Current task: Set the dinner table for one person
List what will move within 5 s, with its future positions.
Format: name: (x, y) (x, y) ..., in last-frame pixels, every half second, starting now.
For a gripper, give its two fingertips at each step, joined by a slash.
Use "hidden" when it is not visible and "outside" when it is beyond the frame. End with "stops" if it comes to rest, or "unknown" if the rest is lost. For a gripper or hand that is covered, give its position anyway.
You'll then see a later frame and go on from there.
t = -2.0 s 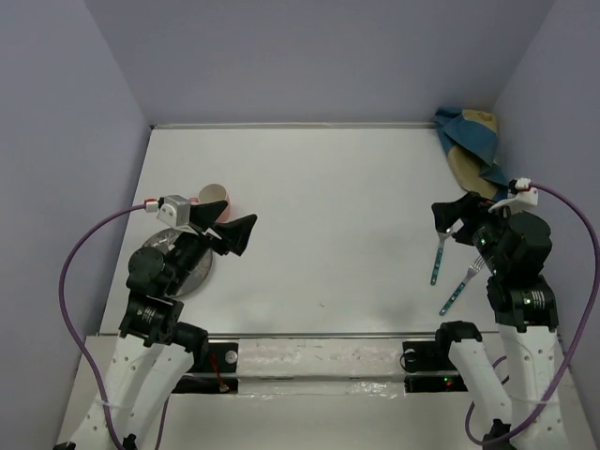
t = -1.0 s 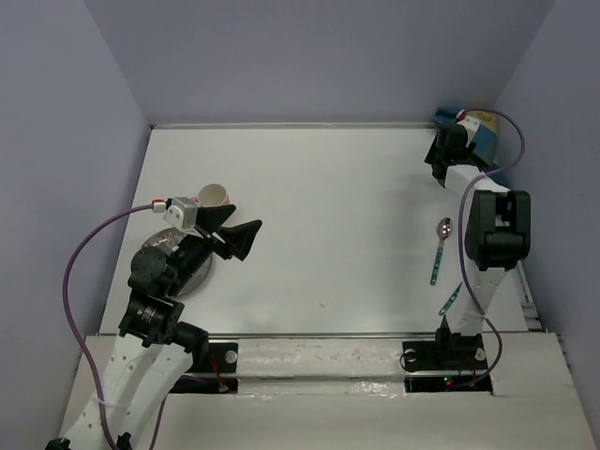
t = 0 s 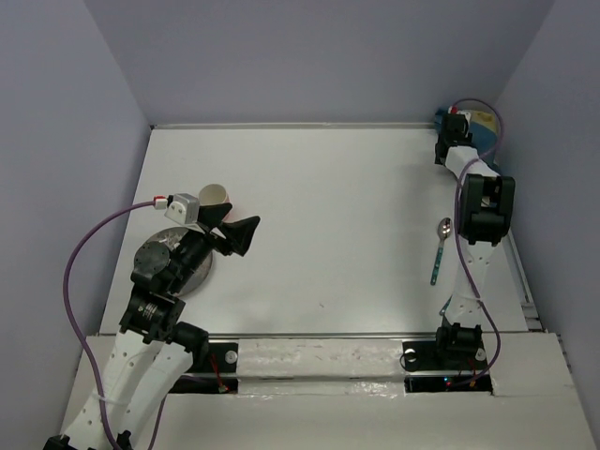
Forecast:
blue and tan checked placemat: (472, 152) (472, 152) (424, 147) (358, 170) (343, 172) (342, 172) (344, 172) (347, 171) (346, 175) (339, 184) (341, 194)
robot's left gripper: (232, 204)/(258, 216) (232, 204)/(258, 216) (233, 204)/(259, 216) (227, 203)/(252, 211) (219, 206)/(239, 207) (257, 218)/(271, 218) (287, 232)/(308, 231) (318, 215)/(342, 213) (336, 211)/(340, 211) (274, 169)/(282, 167) (266, 205)/(295, 199)
robot's right gripper: (450, 161)/(462, 162) (458, 169)/(458, 169) (418, 117)/(418, 117) (342, 180)/(342, 180) (305, 182)/(326, 178) (400, 176)/(410, 182) (399, 180)/(400, 181) (402, 190)/(402, 190) (405, 194)/(405, 194) (415, 202)/(415, 202) (421, 209)/(421, 209)

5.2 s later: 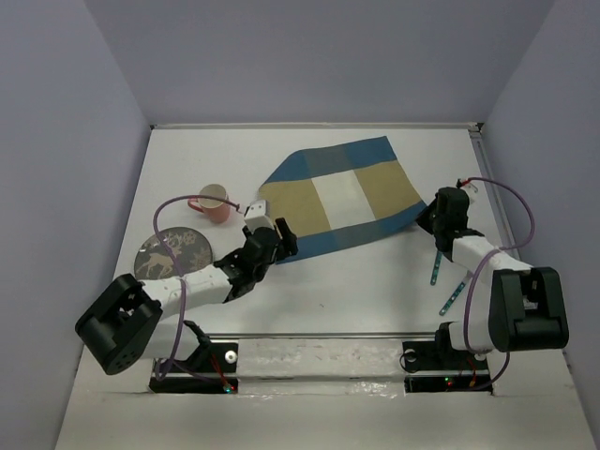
blue and tan checked placemat: (341, 198) (341, 199) (341, 199) (336, 198) (334, 206) (336, 173) (332, 150) (325, 196) (324, 207) (324, 215) (324, 217)
robot's left gripper: (274, 238)/(294, 234) (269, 257)/(283, 253) (277, 254)/(277, 254) (260, 193)/(260, 193) (245, 162)/(245, 162) (252, 111)/(252, 111) (246, 130)/(246, 130) (251, 222)/(251, 222) (244, 239)/(244, 239) (236, 247)/(242, 244) (219, 228)/(241, 217)
robot's right gripper: (420, 214)/(420, 214) (418, 215)/(418, 215) (417, 216)/(417, 216) (428, 198)/(428, 198) (453, 170)/(453, 170) (432, 137)/(432, 137) (433, 132)/(433, 132) (403, 232)/(403, 232) (399, 248)/(399, 248) (396, 260)/(397, 260) (390, 238)/(403, 245)

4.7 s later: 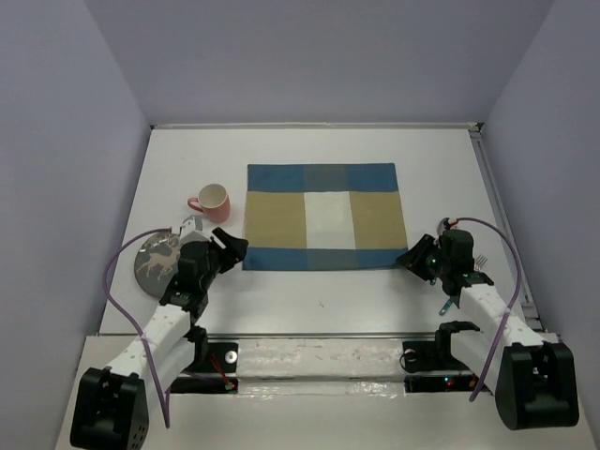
grey reindeer plate: (173, 262) (173, 262) (173, 262) (173, 262) (173, 262) (180, 267) (195, 268) (279, 219) (309, 206) (316, 208) (318, 210)
robot's left gripper: (229, 249)/(245, 240) (209, 208)/(234, 198) (167, 171)/(202, 169) (171, 192)/(206, 188) (171, 191)/(205, 188) (172, 191)/(206, 188) (160, 195)/(196, 190) (155, 196)/(191, 190) (163, 195)/(199, 189) stops
robot's right gripper: (395, 259)/(401, 263) (378, 239)/(392, 244) (300, 242)/(305, 242) (225, 250)/(236, 250) (206, 260)/(215, 261) (202, 263)/(202, 263) (222, 260)/(222, 260) (306, 224)/(306, 224) (335, 211)/(335, 211) (342, 212)/(342, 212) (338, 212)/(345, 220)

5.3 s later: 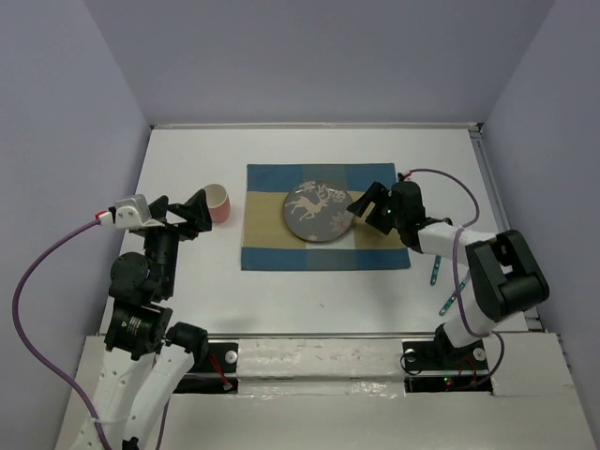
pink mug: (213, 203) (213, 203) (213, 204) (215, 209) (246, 194) (325, 160) (380, 161) (384, 169) stops
robot's left gripper: (167, 195)/(202, 189) (152, 198)/(187, 189) (150, 197)/(186, 188) (150, 197)/(186, 188) (149, 198)/(185, 189) (152, 199)/(188, 192) (157, 198)/(193, 192) (162, 197)/(197, 192) (162, 196)/(198, 191) (160, 199)/(195, 195) (153, 208)/(187, 209)
robot's right gripper: (347, 208)/(363, 219) (263, 172)/(286, 171) (212, 202)/(234, 197) (226, 199)/(226, 199) (241, 195)/(241, 195) (369, 143)/(369, 143) (402, 155)/(402, 155) (401, 157)/(401, 157) (395, 156)/(403, 159) (415, 176)/(426, 182) (428, 243)/(437, 252)

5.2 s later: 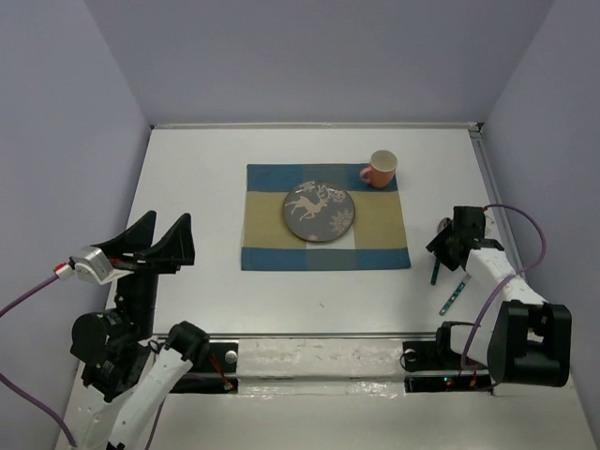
teal-handled spoon: (440, 250) (440, 250) (447, 242) (386, 223) (379, 221) (371, 218) stops
robot's left gripper: (152, 210)/(185, 212) (152, 212)/(184, 216) (153, 211)/(185, 215) (166, 204)/(199, 205) (168, 201)/(202, 200) (168, 200)/(203, 199) (169, 200)/(203, 199) (169, 200)/(204, 199) (162, 205)/(196, 206) (144, 217)/(175, 223) (147, 217)/(177, 223)
robot's right gripper: (430, 250)/(440, 259) (435, 258)/(442, 263) (442, 248)/(442, 248) (385, 232)/(385, 232) (371, 230)/(371, 230) (367, 224)/(367, 224) (367, 225)/(367, 225) (365, 226)/(370, 226) (388, 216)/(400, 221) (450, 267)/(460, 280) (461, 277)/(470, 290)

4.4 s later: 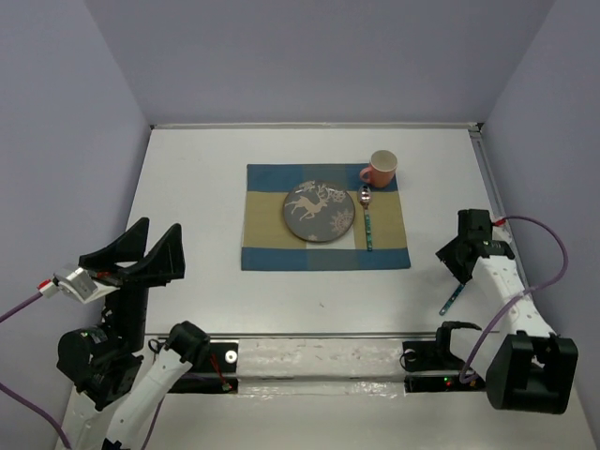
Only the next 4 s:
teal-handled fork: (463, 284) (463, 284) (454, 260) (423, 229) (284, 195) (274, 210) (269, 218) stops
robot's left gripper: (145, 217)/(176, 222) (146, 217)/(176, 223) (147, 218)/(176, 223) (147, 217)/(176, 221) (167, 206)/(201, 206) (169, 204)/(204, 204) stops
robot's right gripper: (443, 261)/(454, 273) (462, 275)/(472, 289) (457, 276)/(457, 276) (422, 218)/(422, 218) (285, 194)/(285, 194) (272, 216)/(272, 216) (270, 220)/(270, 220) (262, 219)/(272, 220) (270, 204)/(286, 204)

